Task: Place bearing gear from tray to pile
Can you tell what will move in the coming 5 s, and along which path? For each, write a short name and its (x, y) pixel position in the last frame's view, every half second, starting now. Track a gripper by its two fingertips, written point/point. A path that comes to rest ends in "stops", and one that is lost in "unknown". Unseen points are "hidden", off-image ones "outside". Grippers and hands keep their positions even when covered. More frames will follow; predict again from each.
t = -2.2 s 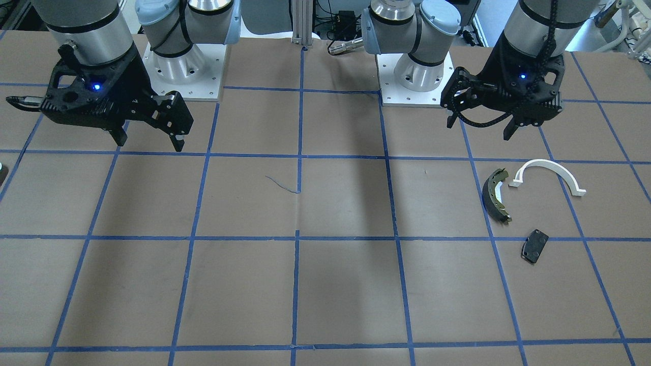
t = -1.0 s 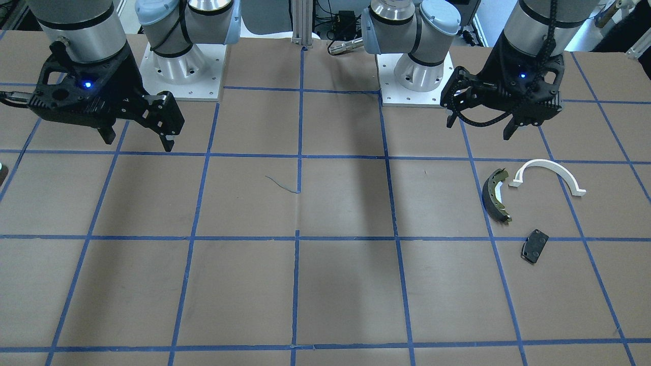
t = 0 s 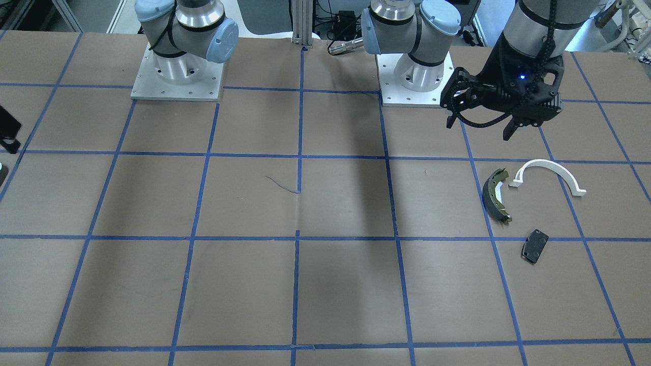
robot's right gripper: (3, 152)/outside outside outside outside outside outside outside outside (159, 215)/(153, 215) (283, 219)/(277, 218) (314, 227)/(302, 225)

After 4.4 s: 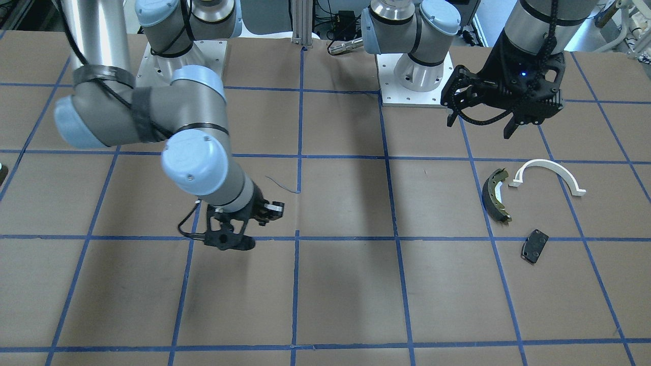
robot's left gripper: (501, 136)/(450, 125) (501, 136)/(450, 125) (502, 136)/(450, 125) (500, 144)/(448, 134) (430, 187)/(381, 182) (374, 228)/(331, 227) (340, 242)/(301, 241) (336, 248)/(301, 247) (330, 246)/(307, 246) (324, 247)/(314, 246) (379, 251)/(369, 250)
robot's right gripper: (266, 217)/(260, 216) (311, 227)/(304, 226) (306, 234)/(273, 229) (198, 240)/(158, 233) (37, 224)/outside outside outside outside outside outside outside

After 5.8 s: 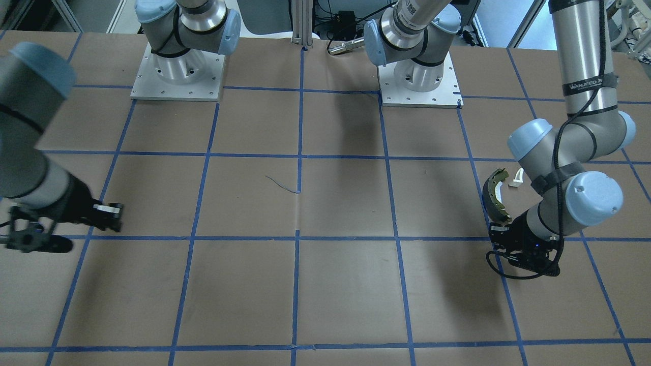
robot's left gripper: (502, 250)/(492, 248) (512, 245)/(503, 243) (520, 249)/(496, 242) (518, 250)/(489, 242) (490, 247)/(458, 241) (437, 243)/(401, 240) (376, 235)/(339, 237) (328, 230)/(293, 243) (303, 230)/(272, 249) (299, 229)/(274, 246) (291, 232)/(276, 242)
robot's right gripper: (114, 226)/(102, 225) (259, 239)/(249, 236) (310, 243)/(300, 241) (308, 244)/(295, 240) (307, 237)/(271, 229) (258, 237)/(212, 227) (162, 197)/(104, 184) (152, 139)/(98, 128) (151, 141)/(98, 131) (151, 142)/(96, 132) (159, 137)/(106, 126)

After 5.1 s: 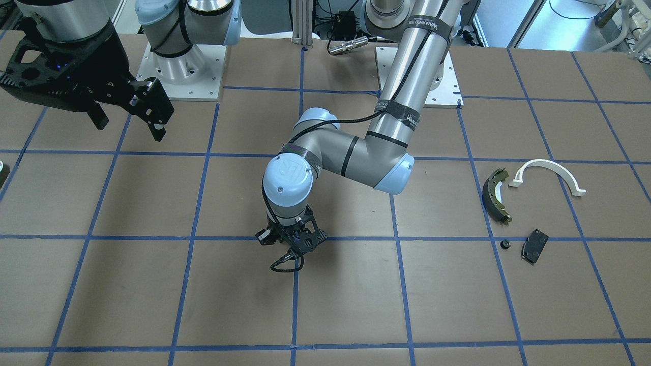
robot's left gripper: (290, 233)/(277, 241) (287, 236)/(282, 238) (350, 244)/(344, 246) (451, 249)/(445, 248) (499, 242)/(493, 241) (519, 245)/(514, 244) (526, 245)/(520, 243) (532, 241)/(526, 239) (552, 242)/(519, 234) (553, 238)/(513, 228) (503, 222)/(455, 216)
robot's right gripper: (160, 137)/(107, 126) (162, 134)/(109, 124) (165, 135)/(112, 126) (166, 136)/(114, 127) (166, 135)/(114, 127) (167, 137)/(115, 129) (166, 136)/(114, 128) (166, 139)/(114, 130) (168, 142)/(116, 134) stops

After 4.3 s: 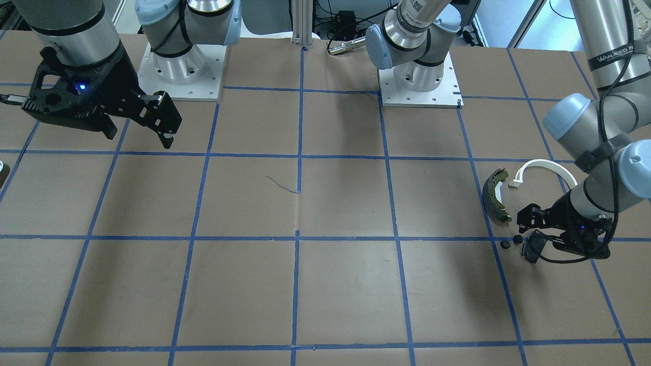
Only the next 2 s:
robot's left gripper: (557, 240)/(520, 231) (532, 233)/(489, 224) (474, 193)/(423, 189) (474, 149)/(422, 146) (479, 144)/(429, 141)

